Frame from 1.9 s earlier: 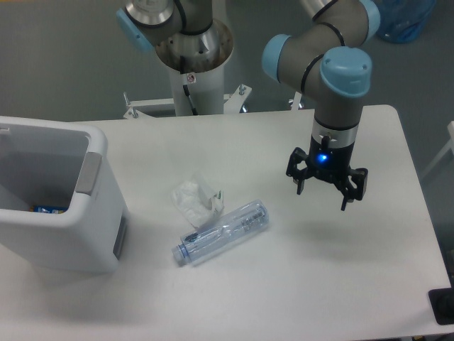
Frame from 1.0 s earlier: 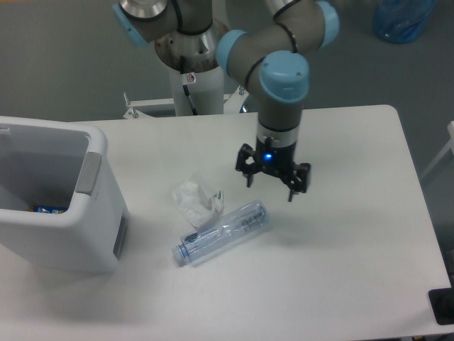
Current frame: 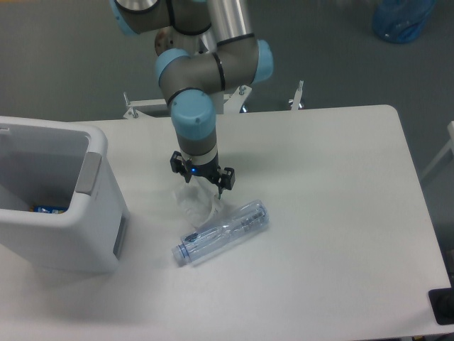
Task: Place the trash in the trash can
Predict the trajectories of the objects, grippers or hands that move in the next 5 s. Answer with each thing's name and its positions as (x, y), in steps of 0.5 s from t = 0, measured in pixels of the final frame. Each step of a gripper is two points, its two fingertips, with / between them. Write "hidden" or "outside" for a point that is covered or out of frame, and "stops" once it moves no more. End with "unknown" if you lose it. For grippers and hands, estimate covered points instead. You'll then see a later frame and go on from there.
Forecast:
crumpled white wrapper: (198, 202) (199, 201) (199, 200) (188, 208) (156, 195) (91, 176) (54, 175) hidden hidden hidden hidden
gripper: (223, 191)/(189, 180) (208, 193)/(208, 193) (212, 195)/(212, 195) (206, 207)/(206, 207) (181, 193)/(181, 193) (119, 170)/(119, 170) (80, 159)/(33, 140) (93, 172)/(38, 150) (209, 200)/(158, 190) (239, 229)/(197, 218) (225, 245)/(188, 230)

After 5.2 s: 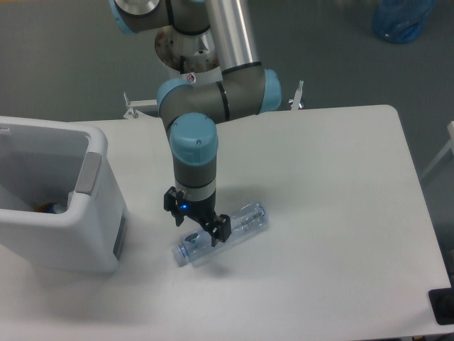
clear plastic bottle: (222, 232) (222, 232) (222, 231) (222, 229) (224, 236) (212, 251) (168, 258) (106, 234) (64, 208) (21, 182) (39, 185)
gripper: (215, 242)/(182, 223) (207, 253)/(178, 232) (208, 260)/(180, 238) (202, 263)/(182, 247) (205, 270)/(186, 256) (202, 293)/(174, 282) (167, 289)/(130, 273) (101, 260)/(58, 232) (19, 216)/outside outside outside

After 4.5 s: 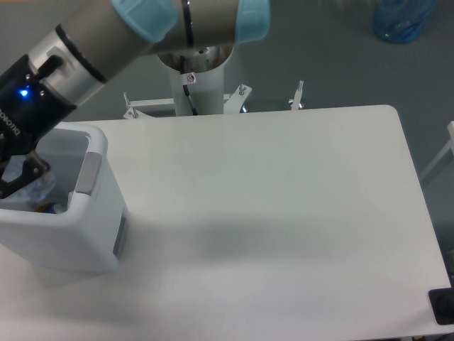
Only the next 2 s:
clear plastic bottle: (21, 182) (39, 185) (57, 188) (61, 188) (61, 188)
gripper: outside outside (55, 192)/(6, 145) (199, 208)/(145, 179) (292, 222)/(243, 207)

